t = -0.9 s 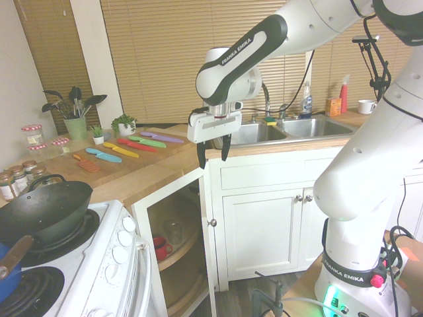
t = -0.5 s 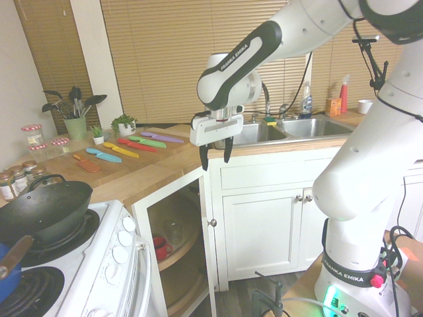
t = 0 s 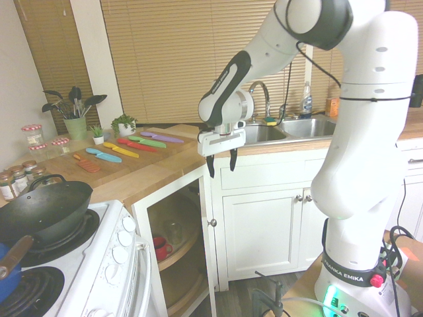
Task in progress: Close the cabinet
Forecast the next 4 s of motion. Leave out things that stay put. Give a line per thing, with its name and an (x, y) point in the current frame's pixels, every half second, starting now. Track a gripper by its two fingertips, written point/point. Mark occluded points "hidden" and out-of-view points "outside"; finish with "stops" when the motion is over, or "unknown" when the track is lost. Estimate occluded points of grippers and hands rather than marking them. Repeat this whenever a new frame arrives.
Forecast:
white cabinet door with silver knob: (208, 246) (208, 246) (208, 246) (208, 246) (208, 246) (208, 246) (201, 246) (194, 247) (190, 247)
robot gripper: (213, 178)/(232, 170) (215, 197)/(233, 192) (215, 204)/(231, 196) (216, 206)/(229, 198) (219, 205)/(227, 199) (221, 204)/(225, 201) (205, 206)/(208, 204) (189, 209)/(192, 206) (179, 210)/(182, 208)

